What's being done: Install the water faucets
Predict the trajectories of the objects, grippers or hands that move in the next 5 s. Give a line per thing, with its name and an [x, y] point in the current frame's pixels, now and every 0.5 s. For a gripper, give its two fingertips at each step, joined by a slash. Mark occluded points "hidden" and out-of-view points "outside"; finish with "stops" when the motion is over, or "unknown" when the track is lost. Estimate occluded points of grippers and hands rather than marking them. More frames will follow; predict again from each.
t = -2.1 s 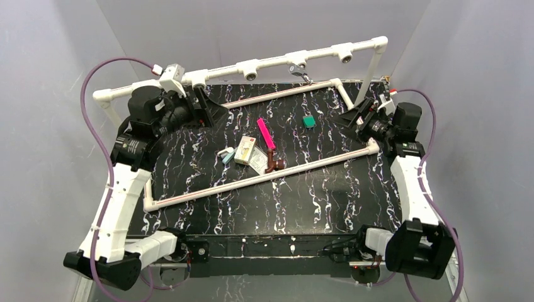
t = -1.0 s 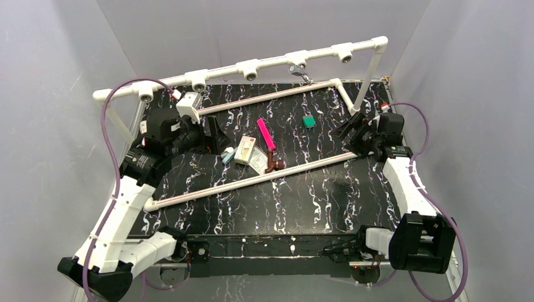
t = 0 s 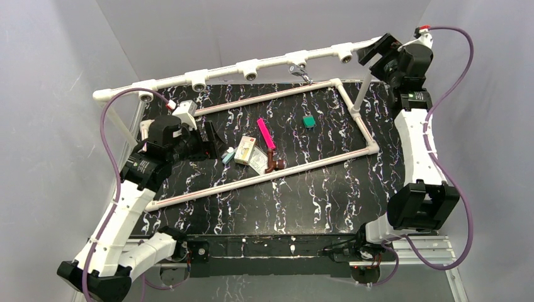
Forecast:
white pipe frame: [244, 122] [244, 122] [244, 122] [244, 122] [228, 124] [212, 126] [202, 127] stops
chrome faucet: [300, 74] [300, 74] [300, 74] [300, 74] [284, 76] [266, 78] [255, 79] stops
robot's left gripper: [207, 146]/[227, 144] [207, 143]/[227, 140] [204, 135]/[225, 132] [198, 128]/[219, 125] [193, 127]/[215, 123] [193, 127]/[215, 123] [192, 129]/[214, 126] [190, 131]/[212, 127] [190, 134]/[213, 130] [192, 138]/[214, 134] [193, 140]/[215, 136]
robot's right gripper: [360, 51]/[377, 64] [359, 38]/[364, 58] [357, 40]/[357, 56] [354, 42]/[353, 47] [331, 43]/[330, 49] [312, 45]/[312, 51] [311, 47]/[312, 63] [320, 60]/[325, 78] [305, 105]/[317, 116] [278, 146]/[295, 149] [276, 155]/[293, 151]

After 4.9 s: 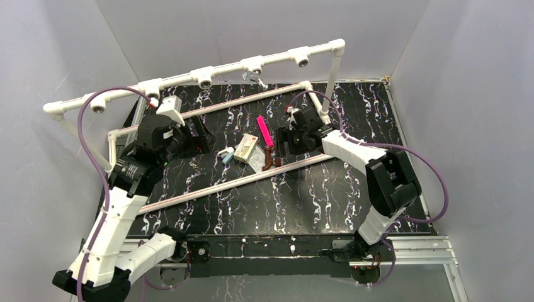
brown faucet: [271, 160] [271, 160] [271, 160] [271, 160] [282, 157] [297, 151] hidden hidden hidden [326, 142] [327, 142]
pink flat tool: [265, 132] [265, 132] [265, 132] [265, 132] [265, 132] hidden [277, 122] stops
robot's right gripper: [276, 155]/[294, 152] [273, 159]/[287, 146] [273, 159]/[280, 143] [273, 165]/[278, 150] [275, 162]/[277, 155] [273, 156]/[273, 156] [280, 150]/[281, 148] [298, 146]/[305, 144] [307, 135]/[322, 141] [313, 136]/[324, 145] [311, 136]/[321, 145]

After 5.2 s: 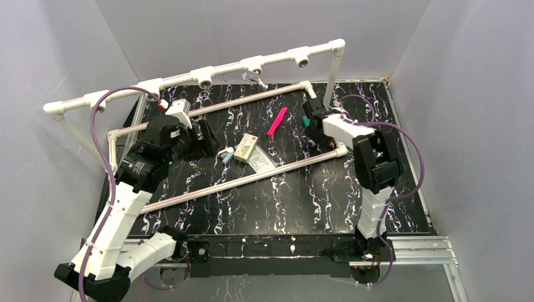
brown faucet: [327, 142] [327, 142] [321, 142] [297, 150] [274, 161] [263, 183] [255, 192] [248, 197] stops
robot's left gripper: [198, 145]/[220, 141] [198, 145]/[220, 142] [198, 145]/[220, 142] [198, 146]/[220, 142] [197, 151]/[219, 147] [205, 163]/[226, 160] [220, 174]/[238, 172] [232, 182]/[245, 180] [241, 186]/[248, 184] [245, 188]/[250, 187] [246, 189]/[250, 188]
robot's right gripper: [312, 137]/[322, 145] [312, 141]/[319, 146] [310, 141]/[318, 146] [298, 143]/[306, 146] [273, 176]/[280, 171] [268, 195]/[269, 184] [257, 195]/[254, 184] [257, 200]/[251, 190] [257, 204]/[250, 194] stops

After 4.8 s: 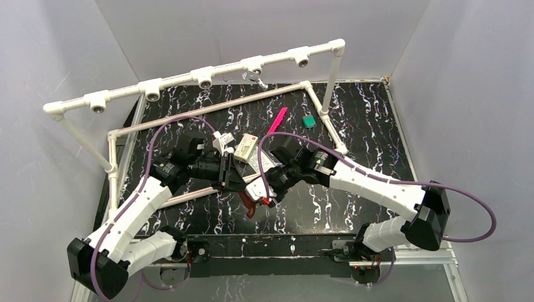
brown faucet: [250, 202] [249, 200] [251, 199] [252, 198] [252, 191] [251, 174] [248, 156] [243, 149] stops
robot's left gripper: [246, 189]/[250, 188] [247, 186]/[251, 186] [247, 187]/[250, 187] [246, 187]/[249, 186] [244, 181]/[248, 180] [242, 164]/[245, 162] [237, 150]/[238, 148] [231, 146]/[231, 144] stops
robot's right gripper: [258, 204]/[251, 194] [258, 203]/[252, 192] [260, 201]/[254, 186] [268, 193]/[265, 174] [271, 187]/[280, 164] [261, 179]/[275, 170] [253, 153]/[260, 155] [246, 147]/[249, 152] [243, 149]/[245, 153] stops

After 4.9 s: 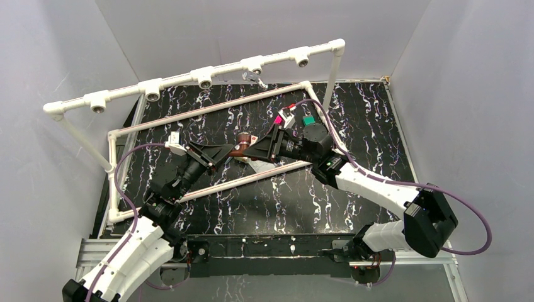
brown faucet: [242, 148] [242, 148] [245, 147] [257, 143] [280, 131] [302, 119] [313, 104] [315, 94] [314, 86] [313, 82] [312, 77]
robot's left gripper: [232, 147]/[232, 143] [232, 146]/[232, 143] [234, 148]/[234, 142] [231, 144]/[236, 134] [222, 112]/[236, 107] [219, 62]/[240, 61] [222, 42]/[245, 42] [211, 37]/[233, 36] [210, 45]/[231, 45] [205, 47]/[227, 47] [203, 47]/[225, 47]
robot's right gripper: [242, 151]/[244, 153] [242, 151]/[243, 152] [244, 150]/[245, 151] [260, 150]/[262, 150] [284, 141]/[287, 141] [304, 127]/[308, 125] [315, 112]/[319, 110] [318, 104]/[322, 101] [318, 93]/[322, 90] [316, 88]/[321, 86] [317, 83]/[321, 81]

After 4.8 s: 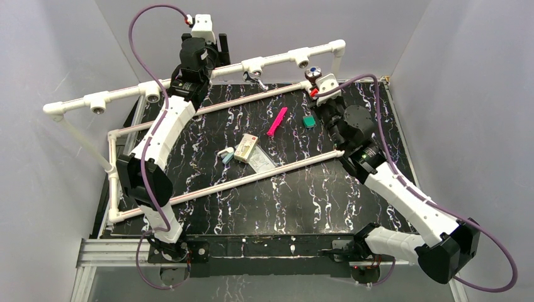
robot's right gripper: [316, 85]/[320, 83] [314, 81]/[318, 79] [313, 81]/[317, 79] [312, 80]/[316, 77] [311, 78]/[315, 76] [310, 80]/[314, 78] stops

